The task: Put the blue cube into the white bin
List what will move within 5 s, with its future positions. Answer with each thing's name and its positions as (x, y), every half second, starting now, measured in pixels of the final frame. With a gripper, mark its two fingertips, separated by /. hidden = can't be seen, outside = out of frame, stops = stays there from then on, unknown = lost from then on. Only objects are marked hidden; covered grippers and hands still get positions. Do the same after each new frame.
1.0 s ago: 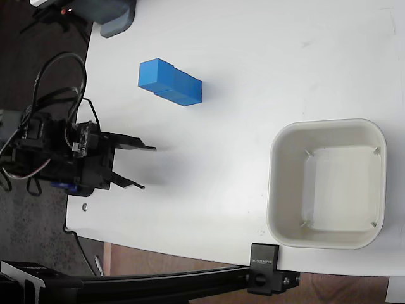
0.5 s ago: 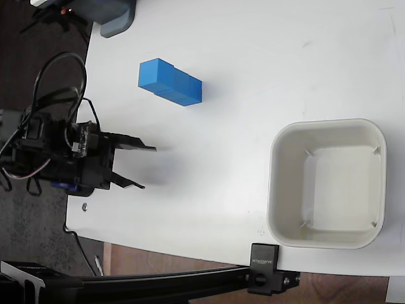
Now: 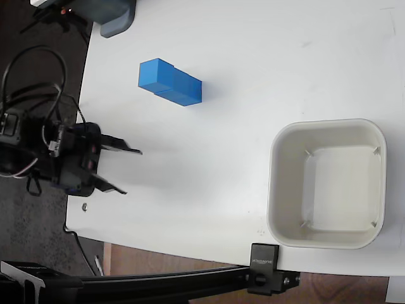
blue cube: (156, 75) (156, 75) (156, 75) (156, 75) (156, 75) (156, 75) (156, 75) (157, 76) (145, 68) (200, 107) (272, 157)
black robot gripper: (142, 153)/(127, 193) (109, 69)/(101, 118) (134, 56)/(125, 100) (153, 46)/(145, 86) (155, 50)/(147, 89) (159, 53)/(151, 92) (161, 57)/(155, 95) (160, 60)/(158, 91) (148, 52)/(146, 81) (205, 88)/(204, 123) (279, 136)/(278, 179)

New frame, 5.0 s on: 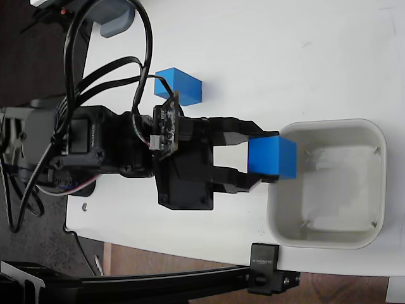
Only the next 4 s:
blue cube: (272, 157) (303, 175) (333, 192) (352, 203) stops
black robot gripper: (279, 136)/(278, 179) (226, 136)/(223, 179) (173, 136)/(167, 179) (147, 136)/(139, 177) (155, 138)/(145, 176) (155, 141)/(144, 179) stops

